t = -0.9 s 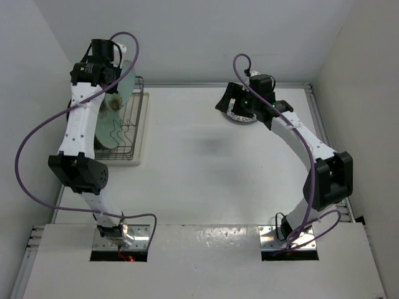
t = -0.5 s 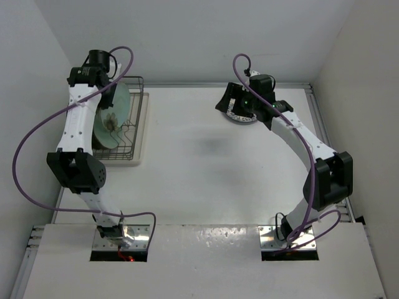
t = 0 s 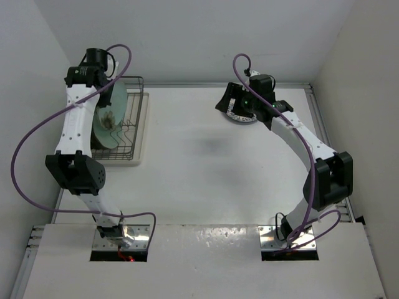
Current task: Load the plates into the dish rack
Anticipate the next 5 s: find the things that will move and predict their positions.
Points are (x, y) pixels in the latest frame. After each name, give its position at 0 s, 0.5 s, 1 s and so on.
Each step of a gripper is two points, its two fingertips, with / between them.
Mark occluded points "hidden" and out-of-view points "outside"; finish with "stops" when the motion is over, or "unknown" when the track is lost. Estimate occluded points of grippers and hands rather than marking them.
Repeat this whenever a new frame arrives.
light green plate with flower: (112, 105) (109, 108) (110, 114) (113, 117) (113, 121) (113, 125) stops
blue and white floral plate: (242, 105) (242, 105) (242, 105) (242, 105) (242, 105) (242, 104) (240, 103) (238, 101) (233, 101) (220, 109) (213, 112)
robot's left gripper: (99, 105)/(100, 105) (96, 107)/(97, 107) (97, 115)/(98, 115) (101, 121)/(106, 122) (95, 122)/(111, 126) (89, 84)/(113, 95) (110, 78)/(132, 89) (113, 80)/(135, 91) (157, 96)/(171, 106) (180, 113)/(190, 118) (183, 112)/(189, 115)
robot's right gripper: (218, 106)/(234, 110) (218, 106)/(234, 110) (218, 106)/(234, 110) (219, 107)/(235, 111) (224, 112)/(241, 117) (254, 109)/(269, 121) (258, 108)/(267, 119) (258, 107)/(258, 107) (252, 109)/(252, 109) (242, 110)/(242, 110) (237, 115)/(237, 115)

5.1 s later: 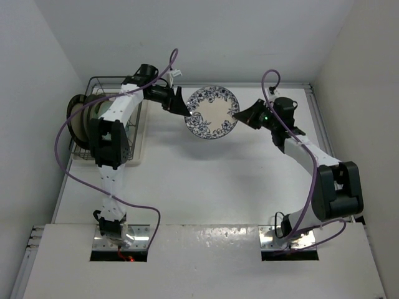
blue and white floral plate: (212, 112) (185, 95) (159, 78) (134, 79) (125, 99) (117, 117) (118, 118) (120, 123) stops
robot's left gripper: (184, 111)/(190, 114) (188, 113)/(188, 113) (158, 81)/(159, 82) (111, 84)/(112, 85) (100, 104)/(102, 105) (103, 111)/(104, 111) (103, 113)/(107, 114) (96, 109)/(105, 112) (67, 115)/(80, 116) (94, 177)/(109, 187) (102, 183)/(116, 195)
robot's right gripper: (235, 115)/(235, 115) (228, 118)/(228, 118) (228, 109)/(239, 116) (228, 115)/(240, 122) (228, 117)/(241, 125) (231, 116)/(243, 125) (231, 117)/(243, 125) (232, 116)/(244, 125) (249, 116)/(262, 128) (259, 135)/(275, 146) (266, 162)/(283, 172)

